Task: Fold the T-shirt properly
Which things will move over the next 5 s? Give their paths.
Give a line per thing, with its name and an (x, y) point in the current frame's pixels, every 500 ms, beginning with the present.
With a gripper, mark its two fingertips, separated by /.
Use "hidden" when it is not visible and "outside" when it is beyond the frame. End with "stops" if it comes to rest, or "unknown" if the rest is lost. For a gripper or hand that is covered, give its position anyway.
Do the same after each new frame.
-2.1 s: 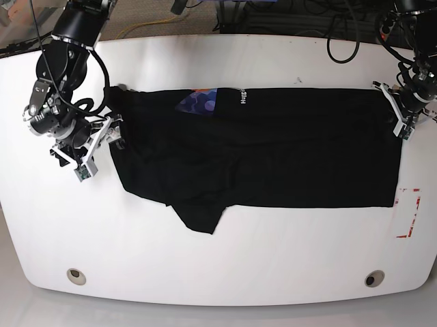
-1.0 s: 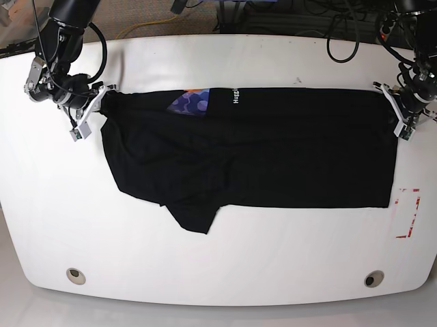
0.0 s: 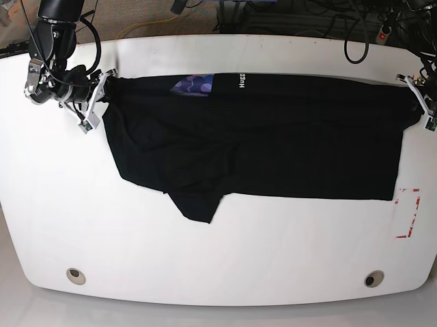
robot's left gripper: (423, 116)/(413, 112) (434, 100)/(414, 91) outside/(422, 105) (423, 138)/(402, 129) (420, 161)/(398, 154) (416, 171)/(394, 165) (420, 183)/(394, 183) (420, 186)/(393, 195) (410, 188)/(383, 196) (389, 190)/(379, 192) (384, 202)/(383, 202)
robot's right gripper: (114, 96)/(110, 98) (115, 95)/(109, 98) (112, 103)/(107, 105) (100, 149)/(95, 150) (121, 200)/(106, 201) (141, 186)/(127, 185) (153, 176)/(138, 177) (155, 174)/(154, 174) (155, 174)/(154, 174) (150, 180)/(149, 180) (131, 200)/(130, 201)

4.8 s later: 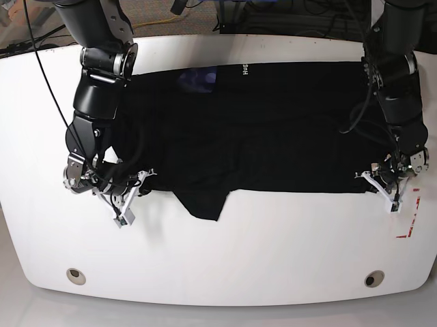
black printed T-shirt: (257, 132) (249, 155) (253, 140) (256, 125) (258, 119) (256, 119) (256, 119) (255, 122) (255, 124) (255, 121) (250, 119)
robot's left gripper: (375, 192)/(374, 192) (386, 211)/(385, 211) (389, 179)/(388, 178) (391, 137)/(390, 137) (393, 124)/(371, 112) (399, 137)/(377, 125) (387, 124)/(367, 112) (386, 129)/(366, 116) (386, 129)/(366, 117) (387, 130)/(367, 117) (388, 132)/(368, 120)
robot's right gripper: (146, 192)/(145, 192) (115, 209)/(114, 210) (108, 189)/(106, 189) (117, 143)/(110, 146) (127, 146)/(101, 155) (146, 171)/(125, 172) (152, 163)/(137, 163) (160, 166)/(157, 167) (155, 170)/(154, 170) (145, 139)/(144, 140) (128, 138)/(110, 143)

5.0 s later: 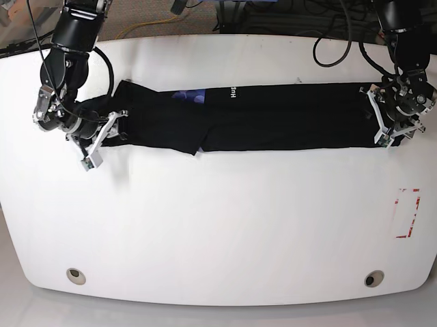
black printed T-shirt: (250, 119) (254, 120) (256, 120) (259, 120) (259, 120) (259, 122) (258, 121) (244, 120) (225, 122) (216, 122) (216, 121)
robot's left gripper: (388, 132)/(368, 120) (389, 143)/(368, 134) (409, 151)/(386, 148) (417, 128)/(397, 130) (403, 121)/(384, 123) (391, 120)/(385, 121) (384, 120)/(381, 120) (377, 129)/(373, 128) (301, 137)/(297, 134) (261, 138)/(250, 125) (234, 139)/(220, 118)
robot's right gripper: (128, 138)/(110, 143) (145, 130)/(121, 140) (165, 117)/(144, 126) (170, 117)/(149, 126) stops

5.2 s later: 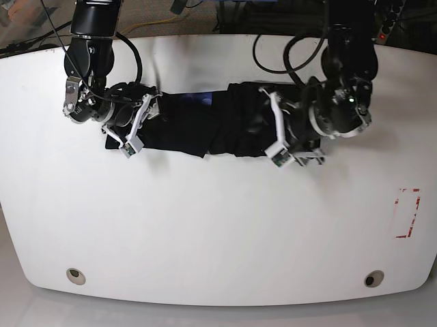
black printed T-shirt: (216, 121) (217, 121) (218, 121) (218, 121) (217, 124) (210, 135) (225, 135) (231, 132) stops
robot's left gripper: (270, 156)/(253, 137) (316, 147)/(299, 134) (308, 134)/(300, 128) (308, 133)/(300, 128) (305, 135)/(297, 131) (280, 140)/(272, 136) (271, 139)/(263, 135) (272, 139)/(264, 135) (278, 147)/(270, 143) (346, 160)/(336, 157) (359, 155)/(349, 151)
robot's right gripper: (169, 120)/(148, 130) (123, 150)/(100, 154) (115, 132)/(99, 129) (148, 131)/(132, 129) (132, 129)/(130, 129) (139, 152)/(137, 153) (217, 151)/(215, 153) (246, 145)/(224, 162) (243, 150)/(222, 169) (249, 129)/(229, 147) (286, 111)/(268, 130)

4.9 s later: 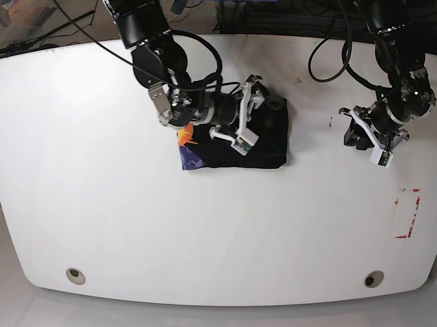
black printed T-shirt: (234, 132) (236, 132) (234, 135) (231, 140) (228, 144) (229, 145) (232, 147) (249, 154) (258, 157) (265, 157) (266, 157)
robot's left gripper: (358, 152)/(348, 149) (331, 157)/(321, 150) (266, 154)/(258, 145) (261, 142)/(254, 134) (306, 172)/(297, 164) (248, 124)/(241, 114) (256, 143)/(249, 134) (290, 180)/(282, 173) (309, 177)/(300, 168) (288, 144)/(280, 135) (291, 140)/(283, 132)
robot's right gripper: (281, 109)/(263, 128) (259, 135)/(239, 157) (207, 159)/(190, 168) (201, 162)/(192, 166) (198, 171)/(189, 178) (176, 180)/(166, 187) (178, 163)/(168, 169) (207, 133)/(198, 141) (225, 136)/(215, 144) (233, 184)/(223, 193) (277, 166)/(269, 175)

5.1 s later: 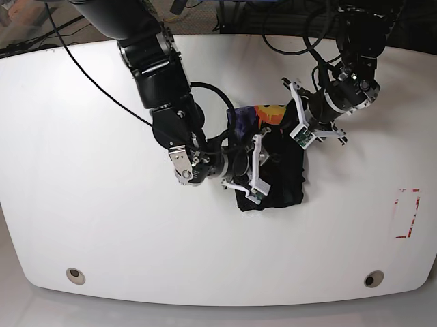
black printed T-shirt: (266, 157) (260, 157) (262, 155) (262, 155) (260, 155) (260, 155) (262, 157) (291, 158) (391, 147) (432, 124) (432, 125)
robot's left gripper: (291, 140)/(283, 132) (293, 124)/(285, 118) (293, 141)/(285, 133) (284, 140)/(275, 133) (281, 135)/(272, 128) (289, 185)/(258, 173) (265, 177)/(236, 170) (295, 172)/(269, 161) (400, 159)/(378, 147) outside/(419, 127) (418, 176)/(394, 164)
robot's right gripper: (276, 161)/(268, 169) (241, 171)/(232, 177) (244, 189)/(236, 196) (250, 174)/(241, 180) (239, 190)/(230, 197) (196, 216)/(186, 222) (180, 214)/(169, 219) (180, 213)/(170, 218) (182, 207)/(171, 213) (184, 189)/(174, 195) (170, 188)/(159, 195)

